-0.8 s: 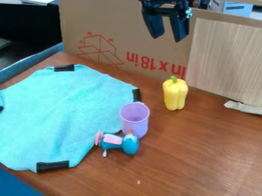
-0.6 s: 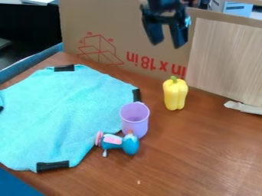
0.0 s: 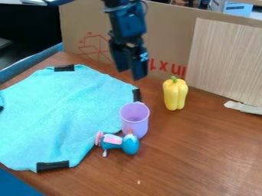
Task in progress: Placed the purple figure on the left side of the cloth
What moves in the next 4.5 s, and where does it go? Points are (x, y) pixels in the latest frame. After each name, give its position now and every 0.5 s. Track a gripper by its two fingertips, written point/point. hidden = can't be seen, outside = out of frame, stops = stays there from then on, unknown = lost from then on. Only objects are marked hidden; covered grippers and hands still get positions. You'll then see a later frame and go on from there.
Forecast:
purple plastic cup: (135, 120) (135, 120) (135, 120) (135, 120) (135, 121) (122, 111) (100, 94) (78, 77) (43, 78) (16, 84)
black robot gripper: (123, 70)/(140, 78) (105, 90)/(119, 102) (117, 93)/(133, 105) (123, 100)/(139, 112) (126, 108)/(137, 117) (114, 101)/(120, 105) (90, 84)/(95, 87) (66, 67)/(71, 69) (31, 69)/(36, 71) (5, 76)/(9, 78)

